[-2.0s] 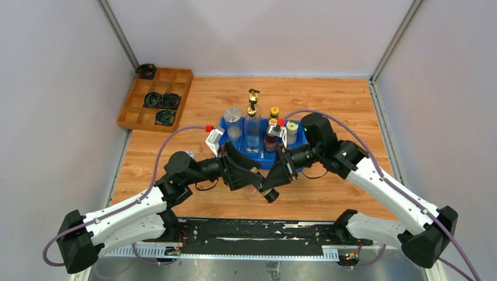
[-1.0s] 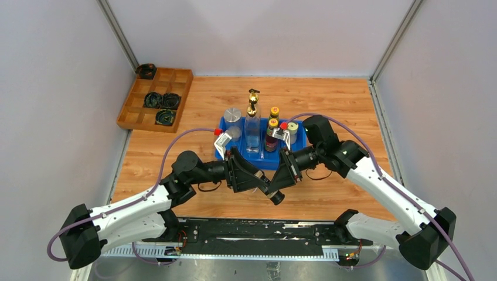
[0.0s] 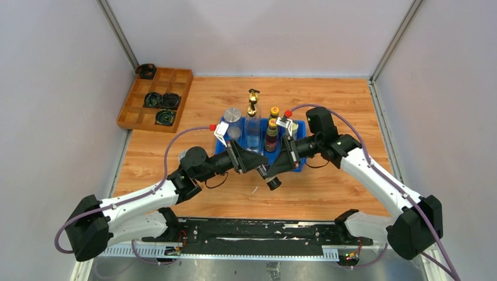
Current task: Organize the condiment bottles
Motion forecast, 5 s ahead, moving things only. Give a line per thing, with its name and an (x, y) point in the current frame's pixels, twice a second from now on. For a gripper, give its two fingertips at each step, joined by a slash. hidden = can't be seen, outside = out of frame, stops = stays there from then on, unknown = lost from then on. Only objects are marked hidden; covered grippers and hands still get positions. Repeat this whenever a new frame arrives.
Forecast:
black-capped spice bottle: (269, 177) (269, 170) (269, 163) (267, 162) (268, 165) (265, 178) (265, 182) (270, 175) (275, 169) stops
robot's left gripper: (266, 159)/(269, 159) (268, 148)/(271, 147) (270, 145)/(273, 143) (272, 144)/(276, 141) (271, 147)/(274, 143) (266, 171)/(270, 166) (268, 174)/(270, 167) (277, 167)/(278, 158) (279, 166)/(279, 156) (281, 167)/(282, 157) (285, 166)/(286, 157)
robot's right gripper: (267, 173)/(268, 172) (267, 163)/(267, 163) (269, 159)/(269, 160) (268, 158)/(268, 159) (269, 157)/(269, 158) (268, 155)/(269, 156) (275, 159)/(280, 158) (286, 167)/(293, 164) (281, 184)/(288, 177) (285, 181)/(294, 172) (276, 180)/(285, 169)

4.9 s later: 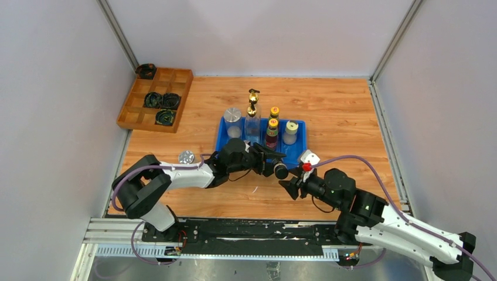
black-capped spice bottle: (279, 169) (276, 167) (273, 164) (272, 161) (271, 158) (270, 155) (270, 153) (270, 149) (273, 146) (278, 144) (284, 143)
robot's left gripper: (285, 166)/(286, 156) (287, 165)/(288, 155) (290, 164)/(291, 154) (291, 163)/(291, 153) (291, 162)/(292, 152) (291, 162)/(292, 152) (294, 163)/(295, 153) (298, 163)/(299, 152) (297, 164)/(297, 153) (293, 175)/(295, 160) (289, 177)/(292, 163)
robot's right gripper: (279, 181)/(287, 170) (275, 177)/(283, 165) (272, 170)/(282, 158) (271, 169)/(288, 149) (270, 168)/(283, 150) (270, 166)/(279, 152) (273, 164)/(281, 152) (278, 163)/(285, 152) (277, 163)/(284, 152) (269, 147)/(277, 137) (278, 141)/(288, 133)

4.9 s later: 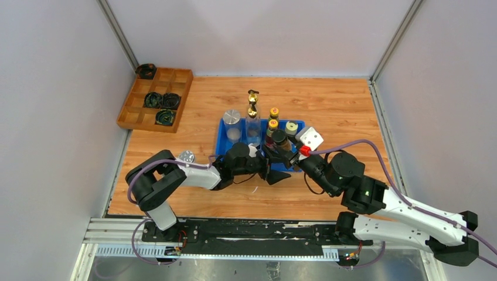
black-capped spice bottle: (282, 143) (288, 144) (292, 147) (290, 145) (291, 146) (293, 147) (293, 149) (293, 150) (294, 155) stops
robot's left gripper: (290, 176)/(293, 162) (290, 176)/(293, 164) (276, 168)/(283, 160) (217, 145)/(235, 142) (201, 150)/(221, 147) (197, 150)/(217, 147) (197, 152)/(217, 149) (196, 154)/(215, 150) (195, 155)/(214, 152) (187, 161)/(210, 154) (181, 164)/(205, 157)
robot's right gripper: (274, 143)/(283, 134) (282, 141)/(292, 133) (284, 145)/(294, 138) (288, 142)/(297, 139) (285, 144)/(294, 141) (285, 147)/(293, 144) (287, 147)/(295, 145) (287, 147)/(295, 145) (285, 149)/(299, 146) (303, 136)/(322, 132) (302, 142)/(321, 138)

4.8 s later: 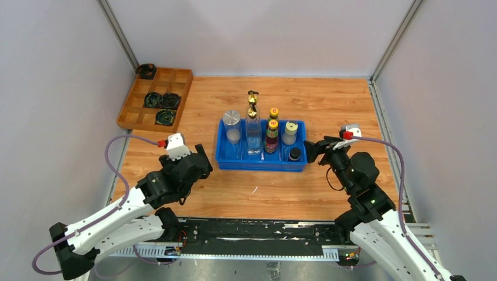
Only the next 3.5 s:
silver-lidded glass shaker jar: hidden hidden hidden hidden (202, 153) (222, 144) hidden hidden
robot's left gripper: (183, 164)/(206, 157) (177, 164)/(201, 157) (178, 162)/(195, 156) (180, 161)/(196, 156) (186, 145)/(203, 142) (211, 132)/(228, 132) (223, 133)/(240, 134) (222, 140)/(238, 140)
robot's right gripper: (304, 140)/(323, 136) (299, 144)/(317, 139) (299, 146)/(316, 141) (298, 147)/(315, 142) (297, 147)/(315, 142) (300, 147)/(318, 142) (302, 149)/(321, 143) (301, 153)/(319, 148)

